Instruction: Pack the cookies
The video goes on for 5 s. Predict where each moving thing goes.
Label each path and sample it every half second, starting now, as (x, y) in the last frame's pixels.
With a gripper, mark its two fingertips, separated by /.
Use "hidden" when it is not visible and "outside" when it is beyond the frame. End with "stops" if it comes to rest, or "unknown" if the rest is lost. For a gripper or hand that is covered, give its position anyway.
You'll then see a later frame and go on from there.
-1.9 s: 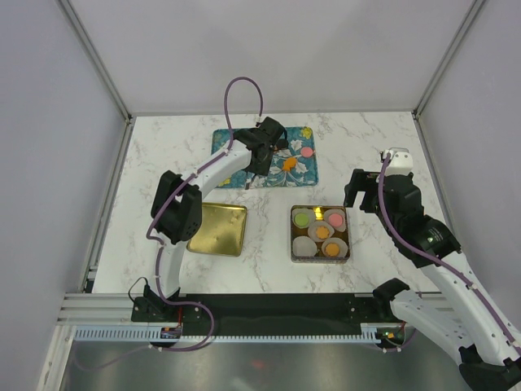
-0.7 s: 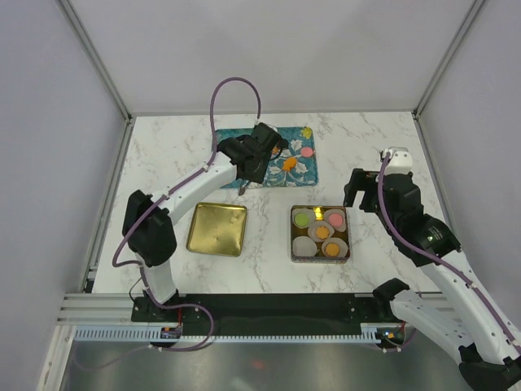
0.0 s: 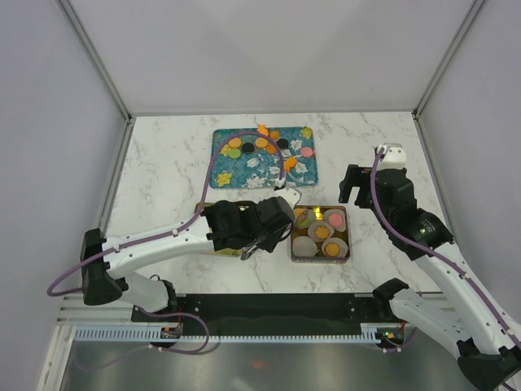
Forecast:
round orange cookie: (303, 218) (306, 236) (305, 239) (306, 240) (306, 240) (307, 241) (307, 241) (308, 242) hidden (304, 249) (304, 249)
metal tongs: (276, 236) (278, 254) (277, 258) (278, 260) (278, 260) (278, 260) (278, 260) (280, 260) (289, 260) (285, 251) (207, 182)
robot's left gripper: (266, 232)/(275, 239) (270, 251)/(279, 259) (269, 257)/(277, 264) (269, 257)/(277, 265) (269, 257)/(277, 265) (269, 257)/(278, 265) (269, 257)/(278, 265) (271, 257)/(279, 265) (275, 251)/(292, 266) (273, 245)/(288, 257) (202, 184)/(219, 182)

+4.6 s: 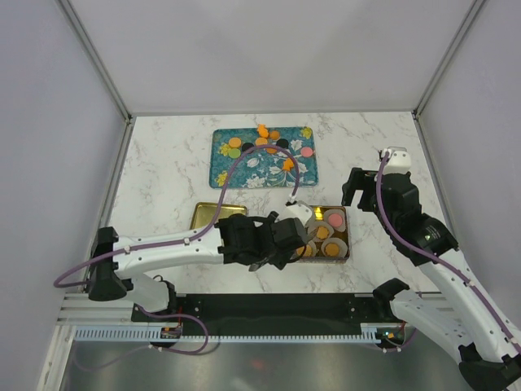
metal tongs: (284, 249) (199, 175) (176, 166) (173, 171) (176, 175) stops
Santa tin lid with gold inside: (217, 229) (217, 229) (217, 229) (217, 229) (217, 229) (217, 229) (217, 229) (217, 229) (217, 230) (225, 229) (242, 209)
robot's left gripper: (270, 242)/(285, 253) (194, 178)/(210, 176) (171, 173)/(184, 167) (169, 181)/(184, 174) (167, 182)/(188, 172) (156, 157)/(179, 143) (184, 185)/(206, 180) (189, 196)/(210, 193) (188, 196)/(209, 193) (189, 196)/(210, 193) (198, 207)/(218, 202)
robot's right gripper: (345, 185)/(376, 187) (335, 185)/(365, 185) (331, 185)/(360, 184) (330, 185)/(360, 185) (331, 186)/(360, 185) (314, 193)/(338, 191) (257, 216)/(275, 212) (240, 217)/(254, 215) (244, 217)/(253, 217) (250, 216)/(250, 216) (265, 194)/(265, 194)

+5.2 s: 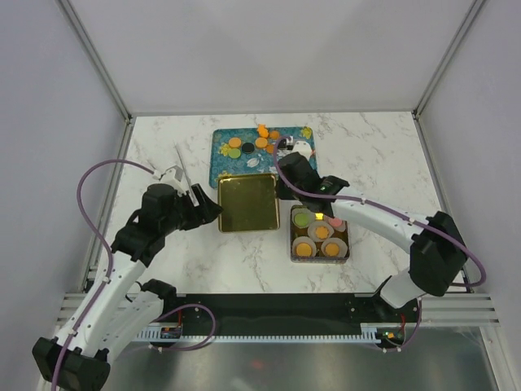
Santa tin lid with gold inside: (248, 202) (256, 209) (262, 211) (268, 210) (272, 200) (273, 194) (273, 197) (273, 197) (283, 179) (304, 169) (300, 173)
robot's left gripper: (202, 214)/(221, 208) (224, 211)/(240, 207) (236, 205)/(238, 204) (241, 201)/(242, 201) (247, 189)/(248, 188) (246, 184)/(246, 184) (247, 189)/(248, 189) (246, 188)/(248, 187) (229, 163)/(243, 154) (231, 169)/(243, 164) (258, 184)/(268, 182)
robot's right gripper: (278, 187)/(278, 187) (286, 191)/(286, 191) (291, 195)/(291, 195) (288, 194)/(298, 194) (295, 194)/(319, 190) (266, 240)/(289, 219) (275, 223)/(291, 205) (277, 215)/(279, 210) (274, 203)/(277, 200) (313, 166)/(316, 165) (304, 176)/(305, 177)

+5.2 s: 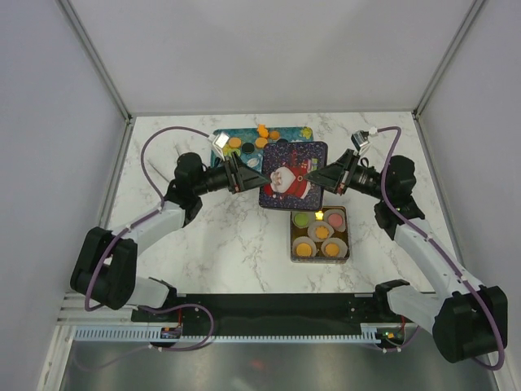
Santa tin lid with gold inside: (293, 176) (291, 180) (292, 192) (303, 208) (317, 215) (323, 217) (322, 222) (323, 225) (322, 226) (320, 228) (319, 230)
robot's left gripper: (264, 181)/(271, 180) (275, 183)/(275, 182) (278, 191)/(278, 190) (290, 207)/(290, 205) (307, 216)/(308, 214) (311, 216)/(312, 214) (310, 221)/(311, 219) (310, 224)/(311, 222) (310, 225)/(311, 224) (308, 227)/(310, 226) (304, 230)/(309, 225)
robot's right gripper: (305, 177)/(305, 178) (304, 180)/(304, 181) (304, 184)/(312, 190) (342, 190)/(364, 198) (351, 201)/(376, 211) (338, 211)/(360, 221) (331, 214)/(351, 225) (331, 215)/(350, 225) stops

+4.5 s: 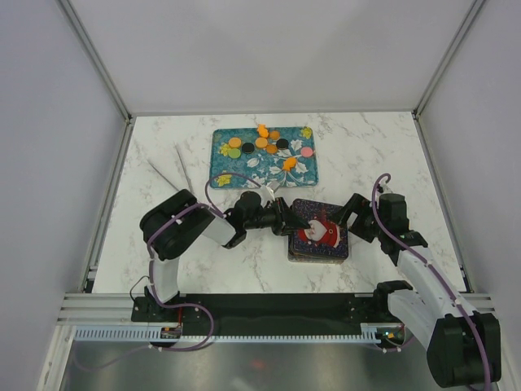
robot's left gripper: (308, 228)/(310, 226) (304, 230)/(309, 225) (297, 229)/(302, 224) (290, 228)/(297, 223) (286, 227)/(295, 222) (279, 227)/(288, 222) (276, 230)/(289, 225) (282, 234)/(294, 231) (285, 236)/(297, 233) stops

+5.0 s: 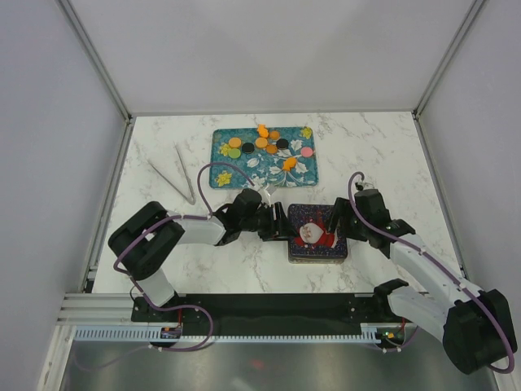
robot's left gripper: (288, 237)/(298, 235) (290, 238)/(298, 235) (292, 242)/(300, 240) (285, 245)/(299, 242) (275, 230)/(292, 227) (278, 225)/(291, 222) (283, 222)/(293, 219) (283, 224)/(291, 220) (282, 229)/(290, 225) (282, 230)/(288, 227) (275, 220)/(277, 219)
robot's right gripper: (324, 225)/(345, 231) (323, 225)/(345, 229) (321, 221)/(345, 223) (313, 214)/(338, 213) (313, 204)/(338, 203) (310, 206)/(333, 205) (309, 200)/(332, 200) (305, 197)/(329, 195) (304, 199)/(328, 195) (294, 184)/(316, 182) (287, 192)/(295, 191)

